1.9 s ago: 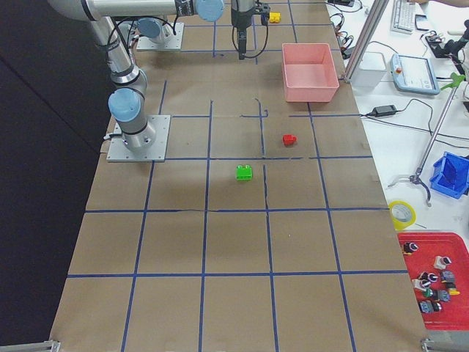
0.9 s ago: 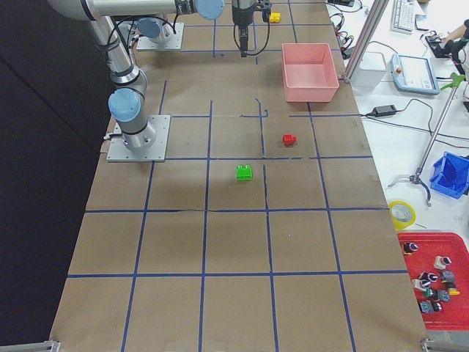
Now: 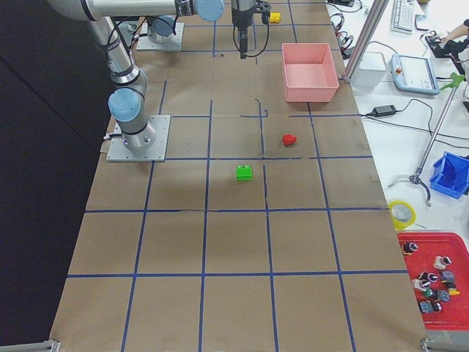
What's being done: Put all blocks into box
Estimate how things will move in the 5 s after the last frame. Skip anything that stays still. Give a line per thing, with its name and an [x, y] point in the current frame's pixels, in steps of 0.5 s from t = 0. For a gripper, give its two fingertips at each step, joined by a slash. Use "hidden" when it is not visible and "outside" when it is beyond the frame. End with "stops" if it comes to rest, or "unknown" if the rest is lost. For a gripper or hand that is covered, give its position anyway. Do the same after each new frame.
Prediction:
green block: [244, 172] [244, 172] [244, 172] [244, 172] [244, 172] [244, 172] [244, 172] [244, 172] [244, 172] [248, 169] [252, 166]
robot's left gripper: outside outside outside outside outside outside [248, 3]/[235, 4] [248, 9]/[235, 11] [247, 14]/[235, 15] stops
robot's right gripper: [243, 45]/[243, 59] [245, 52]/[247, 66] [249, 71]/[254, 87] [247, 90]/[252, 107] [244, 118]/[249, 136] [246, 139]/[250, 157] [250, 153]/[253, 171] [245, 158]/[247, 175] [244, 163]/[246, 181] [242, 167]/[244, 184] [240, 173]/[243, 185]

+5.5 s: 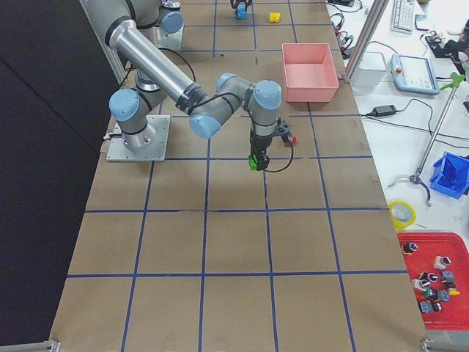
green block: [256, 162] [270, 130] [284, 97] [297, 65] [296, 73] [294, 84] hidden hidden hidden hidden hidden
red block: [289, 139] [289, 139] [289, 139] [289, 139] [289, 139] [289, 139] [289, 139] [289, 139] [290, 139] [290, 139] [293, 131]
blue block: [241, 11] hidden hidden hidden hidden hidden hidden [301, 36] [302, 47] [303, 57] [303, 65]
robot's left gripper: [246, 16]/[237, 18] [251, 4]/[242, 6] outside outside outside outside [300, 9]/[303, 14] [303, 37]/[307, 43] [303, 48]/[307, 54] [304, 44]/[309, 53] [304, 18]/[309, 26]
robot's right gripper: [256, 156]/[260, 168] [284, 107]/[289, 118] [301, 71]/[303, 80] [300, 60]/[298, 69] [297, 54]/[293, 67] [301, 62]/[300, 75] [304, 89]/[308, 102] [299, 116]/[303, 128] [291, 132]/[295, 144] [283, 136]/[286, 146] [284, 137]/[286, 142]

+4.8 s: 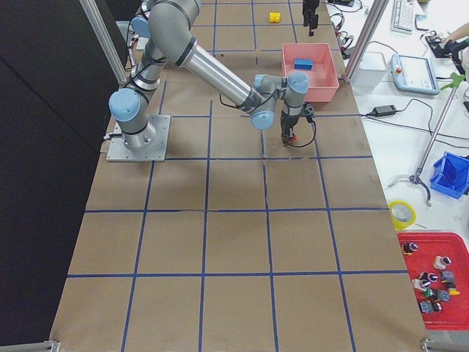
red block: [290, 139] [299, 113] [308, 88] [315, 69] [313, 70] stops
yellow block: [274, 18] [274, 18] [274, 18] [274, 18] [274, 18] [274, 18] hidden hidden hidden hidden [277, 5]
robot's left gripper: [306, 29]/[311, 38] outside/[301, 3] outside outside outside [278, 1]/[277, 7] [278, 12]/[277, 19] [275, 16]/[275, 22] [275, 18]/[274, 24] [275, 18]/[274, 22] [276, 1]/[276, 6]
robot's right gripper: [283, 138]/[285, 144] [290, 128]/[291, 133] [301, 91]/[303, 97] [309, 65]/[309, 70] [315, 56]/[313, 63] [316, 50]/[313, 65] [310, 55]/[311, 68] [288, 46]/[290, 58] [259, 51]/[261, 63] [249, 54]/[250, 66] [244, 45]/[245, 57]

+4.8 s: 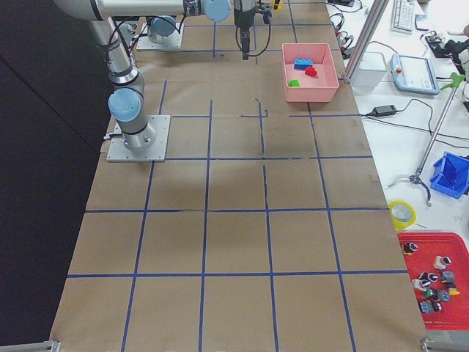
yellow block: [277, 5] hidden hidden hidden [304, 44] [303, 48] [301, 55] stops
robot's left gripper: [276, 9]/[275, 13] outside outside [291, 1]/[294, 6] [301, 32]/[304, 37] [303, 49]/[307, 54] [303, 45]/[308, 53] [297, 20]/[302, 28] outside/[274, 2] outside outside

